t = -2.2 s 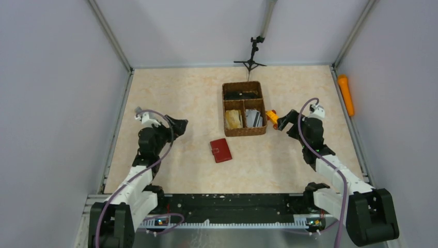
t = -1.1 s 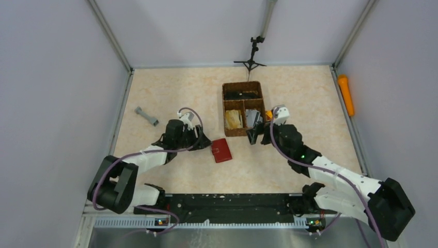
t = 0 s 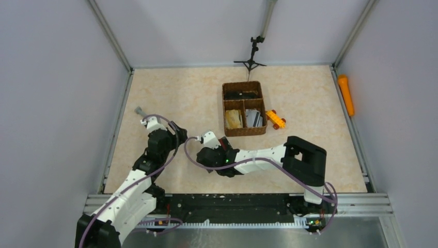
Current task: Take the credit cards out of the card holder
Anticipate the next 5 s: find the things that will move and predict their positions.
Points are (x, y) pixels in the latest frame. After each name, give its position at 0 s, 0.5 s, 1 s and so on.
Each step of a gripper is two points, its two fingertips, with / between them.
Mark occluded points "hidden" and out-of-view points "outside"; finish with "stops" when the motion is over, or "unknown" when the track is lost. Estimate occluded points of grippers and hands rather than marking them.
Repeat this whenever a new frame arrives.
red card holder: (221, 150) hidden hidden (239, 147) (239, 148) (237, 150) (235, 150) (235, 150) (236, 151) stops
robot's left gripper: (173, 137)/(185, 130) (174, 139)/(187, 132) (184, 142)/(197, 137) (199, 144)/(210, 142) (209, 146)/(218, 145) (217, 150)/(225, 150) (220, 151)/(227, 151) (224, 152)/(229, 151) stops
robot's right gripper: (211, 161)/(226, 151) (222, 154)/(223, 153) (234, 149)/(234, 149) (239, 154)/(250, 156) (243, 146)/(256, 146) (244, 150)/(250, 148) (238, 155)/(249, 152) (235, 150)/(243, 148) (237, 149)/(242, 148) (241, 146)/(244, 146) (241, 144)/(242, 144)

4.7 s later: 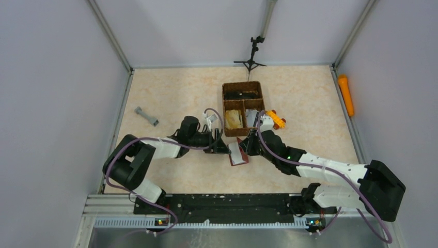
robot's right gripper: (240, 143)/(241, 143) (245, 144)/(247, 144) (261, 148)/(264, 148) (261, 156)/(266, 156) (259, 156)/(269, 156) (253, 147)/(263, 146) (233, 146)/(246, 144) (236, 143)/(245, 142) (236, 146)/(245, 145) (249, 150)/(257, 149) (253, 161)/(269, 160)

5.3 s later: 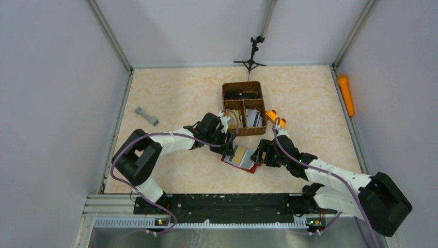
red card holder: (241, 158) (241, 158) (241, 158) (241, 152) (243, 145) (241, 142) (240, 138) (238, 134) (236, 132) (235, 135) (232, 143)
gold credit card with dark stripe: (237, 154) (237, 154) (236, 154) (236, 150) (236, 143) (234, 140) hidden hidden hidden hidden hidden
robot's left gripper: (226, 153)/(234, 155) (226, 153)/(234, 155) (227, 153)/(235, 155) (217, 147)/(227, 149) (221, 144)/(227, 145) (224, 142)/(227, 141) (226, 135)/(222, 128) (234, 135)/(228, 126) (236, 134)/(230, 125) (229, 131)/(224, 126) (222, 137)/(222, 136)
robot's right gripper: (252, 157)/(263, 160) (253, 158)/(259, 160) (255, 157)/(255, 157) (250, 146)/(250, 146) (249, 141)/(249, 141) (248, 135)/(248, 135) (251, 128)/(251, 128) (252, 126)/(252, 126) (251, 128)/(251, 128) (251, 133)/(251, 133) (245, 142)/(245, 142)

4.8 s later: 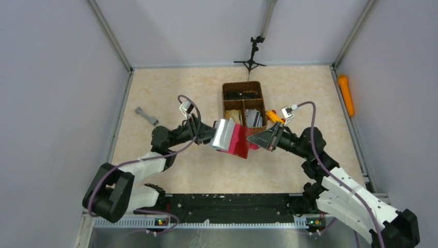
red card holder: (233, 138) (229, 152) (231, 163) (227, 167) (226, 167) (227, 163) (230, 158) (233, 159) (235, 157) (236, 154) (235, 151)
gold credit card with dark stripe: hidden (222, 149) (224, 161) (221, 165) (220, 165) (220, 160) (223, 156) (227, 158) (227, 156) (226, 152) (226, 148)
robot's left gripper: (223, 134)/(222, 132) (221, 146)/(222, 146) (222, 157)/(224, 157) (221, 163)/(223, 162) (219, 162)/(221, 162) (219, 157)/(221, 157) (221, 150)/(222, 150) (219, 152)/(226, 150) (220, 154)/(227, 152) (226, 150)/(226, 148) (228, 148)/(224, 143)
robot's right gripper: (247, 138)/(247, 138) (243, 151)/(243, 151) (241, 156)/(243, 157) (238, 162)/(244, 165) (230, 162)/(239, 165) (233, 159)/(245, 160) (234, 156)/(236, 156) (237, 156)/(237, 156) (238, 154)/(238, 154) (239, 149)/(239, 149) (240, 145)/(240, 145)

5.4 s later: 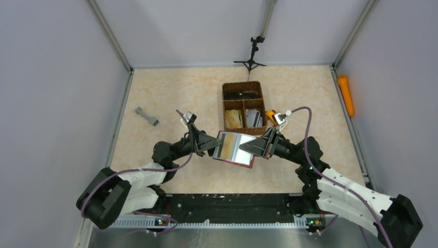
robot's left gripper: (228, 146)/(222, 141) (226, 147)/(225, 146) (225, 150)/(226, 150) (223, 150)/(223, 150) (225, 146)/(225, 146) stops
robot's right gripper: (241, 145)/(241, 145) (242, 150)/(242, 150) (244, 143)/(251, 142) (242, 149)/(246, 148) (235, 151)/(238, 151) (234, 150)/(235, 150) (234, 150)/(234, 150) (236, 151)/(236, 151) (238, 150)/(238, 151) (235, 151)/(235, 152) (235, 151)/(235, 151)

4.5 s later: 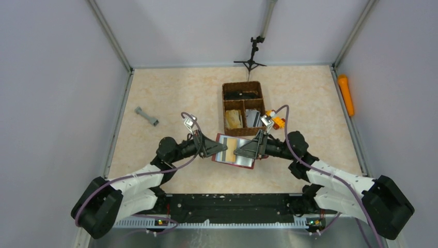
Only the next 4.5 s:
red card holder: (235, 151) (233, 151) (233, 150) (233, 149) (232, 151) (232, 152) (232, 152) (225, 149) (217, 150) (215, 154)
gold credit card with dark stripe: (229, 150) (229, 149) (232, 149) (233, 149) (233, 150) (233, 152) (235, 152) (239, 149) (240, 134) (238, 121)
robot's left gripper: (227, 147)/(227, 147) (228, 146)/(228, 145) (227, 145)/(227, 145) (227, 146)/(227, 145) (226, 146)/(226, 146) (227, 148)/(227, 147) (228, 149)/(228, 148) (221, 144)/(221, 143) (212, 146)/(213, 146) (210, 152)/(211, 152)
robot's right gripper: (235, 151)/(235, 152) (235, 151)/(235, 151) (238, 151)/(238, 151) (239, 151)/(239, 151) (240, 151)/(240, 151) (238, 149)/(239, 150) (240, 152)/(240, 152) (246, 150)/(246, 150) (245, 137)/(245, 137) (241, 117)/(241, 117)

